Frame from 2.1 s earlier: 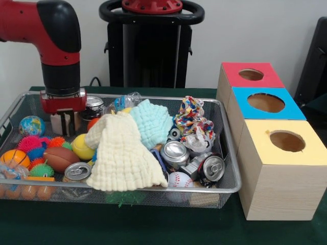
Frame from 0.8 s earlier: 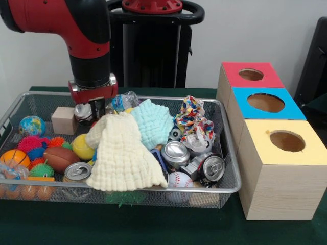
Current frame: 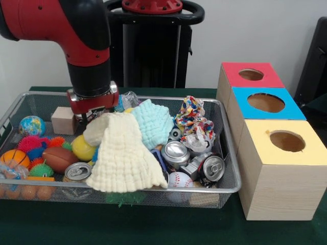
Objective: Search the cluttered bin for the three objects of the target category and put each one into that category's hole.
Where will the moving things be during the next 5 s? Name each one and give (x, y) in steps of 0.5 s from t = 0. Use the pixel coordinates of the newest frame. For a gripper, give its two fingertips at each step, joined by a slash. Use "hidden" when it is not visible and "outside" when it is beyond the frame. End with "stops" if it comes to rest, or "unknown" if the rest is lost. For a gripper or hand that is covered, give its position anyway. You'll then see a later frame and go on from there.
gripper: (108, 129)/(91, 134) (99, 106)/(81, 110) (77, 104)/(56, 108) (64, 142)/(40, 147) (80, 174)/(57, 181) (86, 196)/(64, 205) (86, 200)/(64, 210) (64, 158)/(41, 167) (21, 127)/outside (17, 136)/outside (44, 145)/(24, 151)

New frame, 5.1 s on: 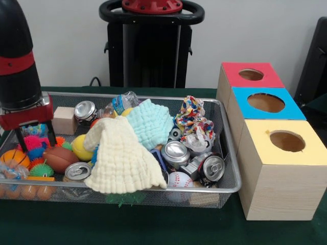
cream cloth: (123, 157) (123, 157) (123, 157) (123, 157) (126, 155) (129, 152) (126, 151) (125, 151) stops
light blue cloth: (150, 124) (150, 124) (150, 124) (150, 124) (153, 123) stops
brown toy football: (60, 159) (61, 164) (67, 164) (72, 162) (77, 153) (83, 141) (78, 140) (73, 138) (66, 138) hidden hidden
yellow tennis ball: (84, 148) (84, 148) (84, 146) (84, 142) (77, 135) (63, 130) (57, 130) (51, 130) (45, 130) hidden hidden
crushed black can: (87, 113) (87, 113) (87, 113) (87, 113) (86, 113) (81, 116) (79, 119) stops
globe ball: (34, 128) hidden hidden hidden (36, 120) (36, 119) (36, 119) (36, 119) (36, 119) hidden hidden
crushed clear plastic bottle: (11, 174) (11, 173) (12, 172) (19, 171) (28, 171) stops
crushed gold can: (77, 176) (80, 176) (85, 176) stops
orange spiky ball: (57, 144) (57, 145) (58, 145) (56, 148) (54, 150) (54, 148) (52, 148) (51, 148) (49, 148) (52, 151) (54, 152)
green spiky ball: (42, 173) (41, 175) (43, 175) (46, 174) (49, 174) stops
orange spiky ball: (38, 165) (38, 168) (39, 167) (42, 166) (46, 165) stops
pack of orange ping-pong balls: (23, 190) (23, 190) (23, 190) (27, 190) (33, 190) stops
gripper: (51, 148)/(31, 154) (46, 159)/(25, 165) (46, 165)/(25, 170) (55, 175)/(34, 179) (93, 169)/(74, 168) (108, 149)/(94, 141) (100, 145)/(86, 137) (91, 143)/(77, 135) (72, 151)/(59, 142) (62, 163)/(48, 155) (62, 164)/(48, 156)

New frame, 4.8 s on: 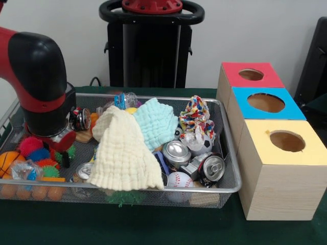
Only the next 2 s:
gripper: (62, 164)/(48, 155) (61, 164)/(47, 156) (61, 164)/(47, 156) (61, 165)/(46, 157) (61, 166)/(44, 162)

